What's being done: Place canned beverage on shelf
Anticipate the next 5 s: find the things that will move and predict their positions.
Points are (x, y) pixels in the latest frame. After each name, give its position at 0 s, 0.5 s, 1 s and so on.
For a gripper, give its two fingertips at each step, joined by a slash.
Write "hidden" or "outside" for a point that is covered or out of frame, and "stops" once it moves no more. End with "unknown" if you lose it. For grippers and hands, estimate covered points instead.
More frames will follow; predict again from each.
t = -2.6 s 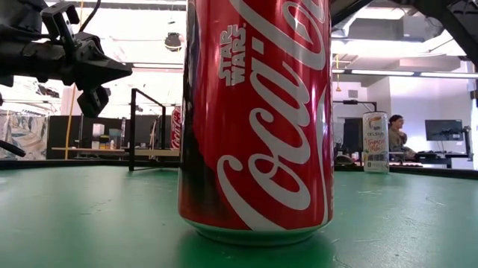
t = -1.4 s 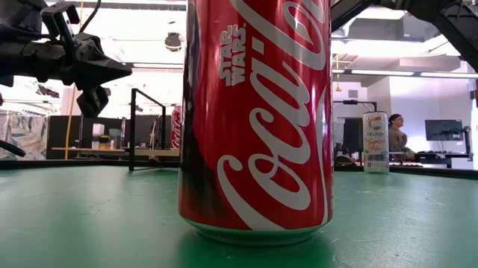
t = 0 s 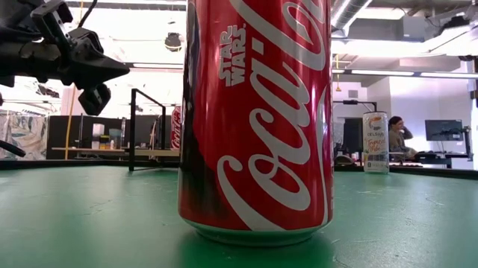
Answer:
robot's left gripper: (127, 69)/(127, 69) (132, 76)/(132, 76) (131, 77)/(130, 74) (132, 80)/(129, 72) (126, 101)/(124, 95) stops
robot's right gripper: (251, 31)/(251, 31) (372, 1)/(373, 2) outside outside outside outside outside (434, 62)/(467, 64) (315, 46)/(333, 55) (267, 78)/(275, 81) (254, 97)/(259, 97)

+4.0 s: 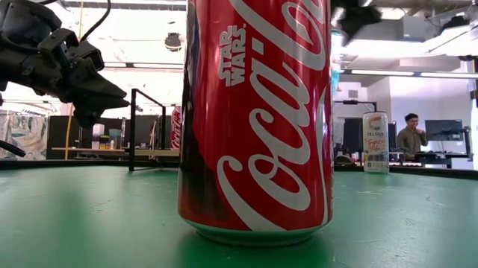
robot's right gripper: (315, 46)/(333, 55) (267, 78)/(275, 81) (254, 97)/(259, 97) (260, 102)/(263, 102) (259, 101)/(263, 102) (259, 109)/(264, 111) (256, 106)/(263, 109) (262, 75)/(271, 81) (277, 68)/(281, 78) (274, 103)/(274, 103) (266, 115)/(266, 115)

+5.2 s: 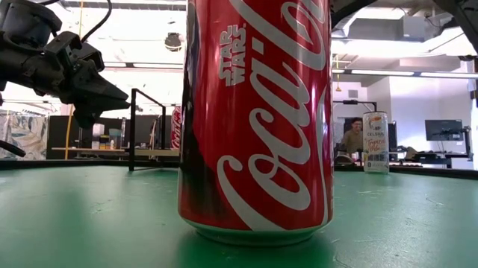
robot's right gripper: (263, 114)/(263, 114) (254, 109)/(254, 109) (254, 109)/(255, 109) (254, 109)/(254, 109) (257, 91)/(257, 91) (318, 87)/(318, 87) (363, 87)/(370, 87) (365, 106)/(392, 103) (356, 126)/(385, 121) (361, 128)/(382, 123) (347, 86)/(368, 84)

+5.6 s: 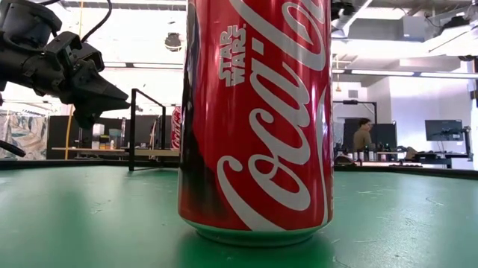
robot's right gripper: (294, 30)/(311, 32) (278, 53)/(293, 52) (276, 77)/(291, 75) (273, 97)/(287, 95) (276, 107)/(290, 105) (273, 110)/(287, 109) (276, 106)/(292, 104) (278, 105)/(294, 103) (276, 105)/(293, 104) (276, 106)/(293, 106) (275, 111)/(291, 111)

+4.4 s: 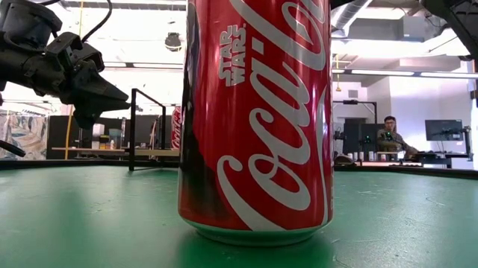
red Star Wars Coca-Cola can: (256, 112) (256, 112) (256, 112) (256, 112) (256, 112) (256, 112) (256, 112) (256, 112) (256, 112) (256, 112) (264, 89)
robot's right gripper: (276, 106)/(293, 105) (276, 112)/(293, 111) (272, 114)/(295, 113) (270, 99)/(292, 99) (268, 51)/(286, 56) outside outside outside outside outside/(265, 19) outside/(261, 47)

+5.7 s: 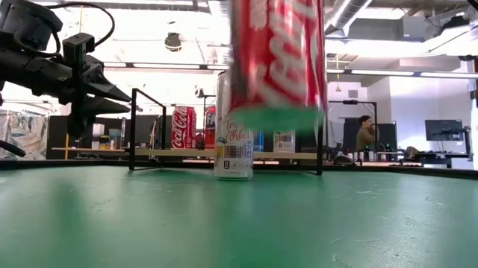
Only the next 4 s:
red Star Wars Coca-Cola can: (277, 51) (272, 37) (251, 86) hidden hidden hidden hidden hidden hidden
robot's right gripper: outside/(286, 19) (279, 11)/(277, 22) (250, 76)/(252, 76) (239, 100)/(243, 101) (233, 102)/(239, 103) (229, 100)/(236, 103) (229, 100)/(236, 103) (229, 77)/(237, 82) (252, 68)/(261, 75)

